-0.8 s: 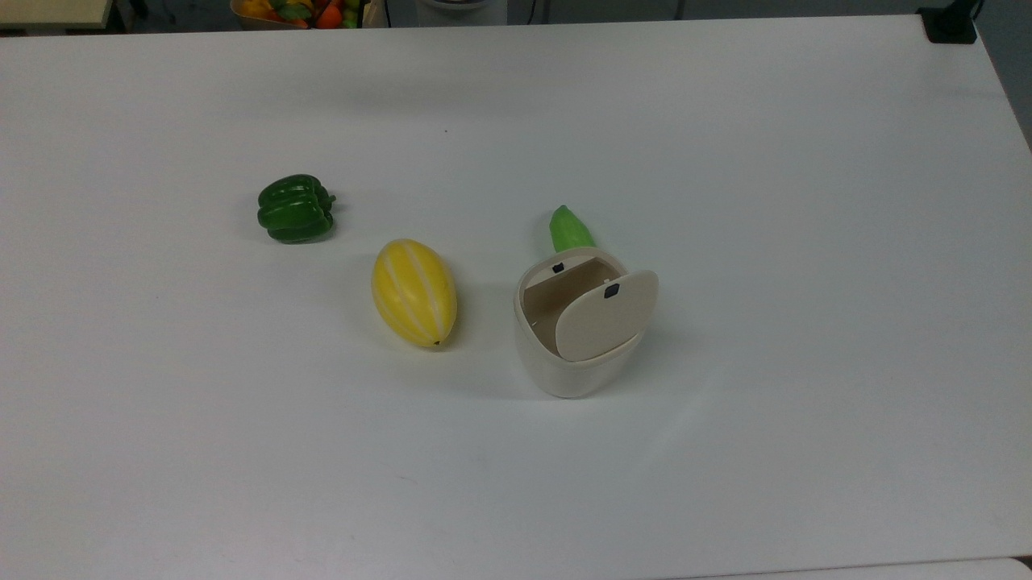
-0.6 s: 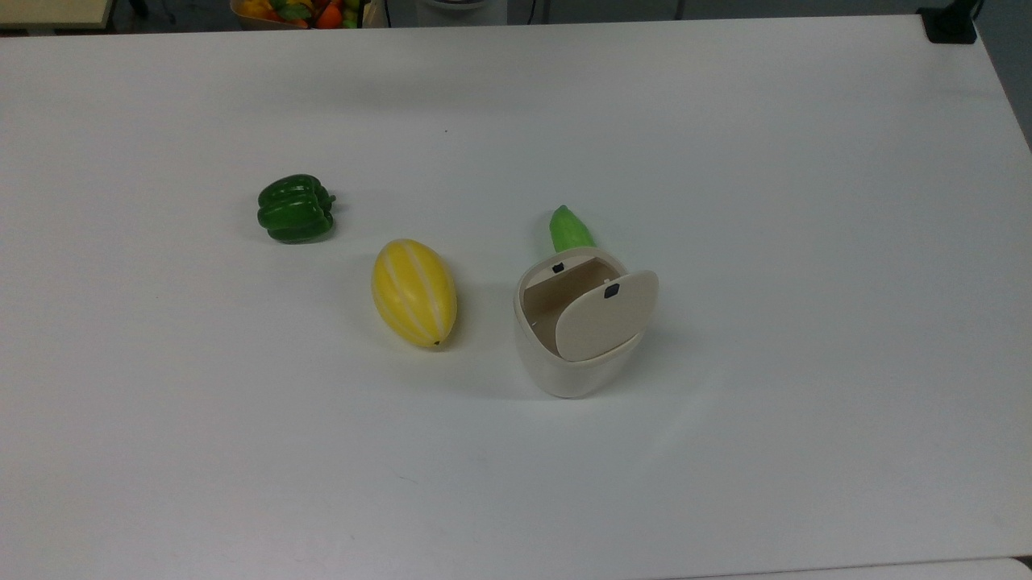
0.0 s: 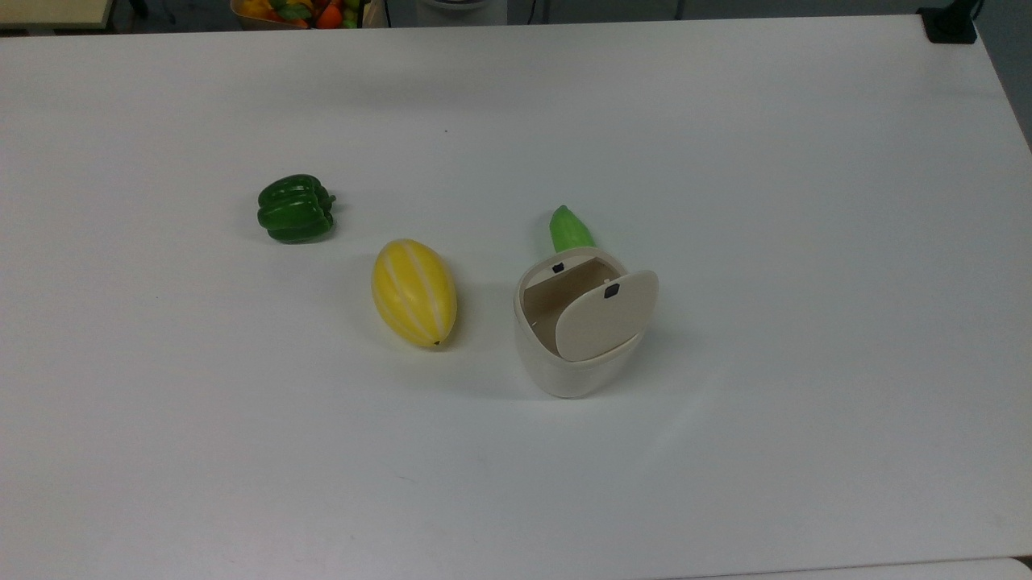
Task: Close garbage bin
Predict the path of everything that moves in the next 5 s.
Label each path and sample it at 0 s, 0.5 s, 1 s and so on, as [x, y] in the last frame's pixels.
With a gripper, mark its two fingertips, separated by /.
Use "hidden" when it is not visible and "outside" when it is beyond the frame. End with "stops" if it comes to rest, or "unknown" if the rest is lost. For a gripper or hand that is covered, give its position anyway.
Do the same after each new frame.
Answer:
gripper: outside outside outside outside outside [369, 31]/[370, 31] [412, 100]/[413, 100] [475, 179]/[476, 179] [557, 235]/[560, 234] [583, 296]/[588, 295] [607, 302]/[613, 300]

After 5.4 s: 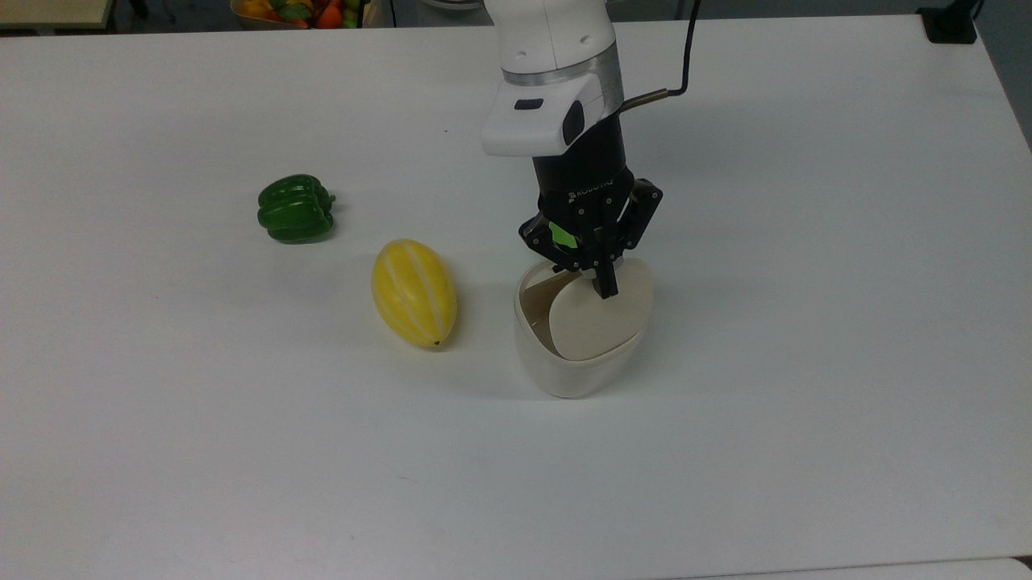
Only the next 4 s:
gripper: [607, 295]/[611, 293] [595, 281]/[597, 281] [573, 274]/[574, 273] [568, 282]/[570, 281] [568, 284]/[569, 284] [558, 277]/[562, 276] [450, 160]/[464, 157] [333, 104]/[412, 96] [288, 80]/[374, 85]

